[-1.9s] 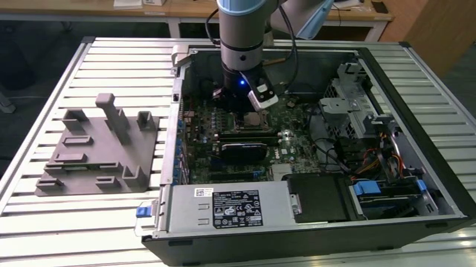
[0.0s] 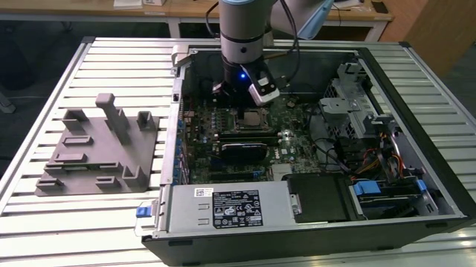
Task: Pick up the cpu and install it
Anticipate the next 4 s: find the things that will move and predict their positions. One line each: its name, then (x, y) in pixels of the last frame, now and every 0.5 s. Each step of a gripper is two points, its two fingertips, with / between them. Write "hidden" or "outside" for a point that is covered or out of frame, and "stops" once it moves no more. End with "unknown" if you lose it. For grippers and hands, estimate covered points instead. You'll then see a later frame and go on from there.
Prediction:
gripper: (241, 122)/(241, 122) (241, 120)/(241, 120) (242, 120)/(242, 120) (246, 120)/(246, 120) (252, 120)/(251, 120) (253, 119)/(252, 119) stops

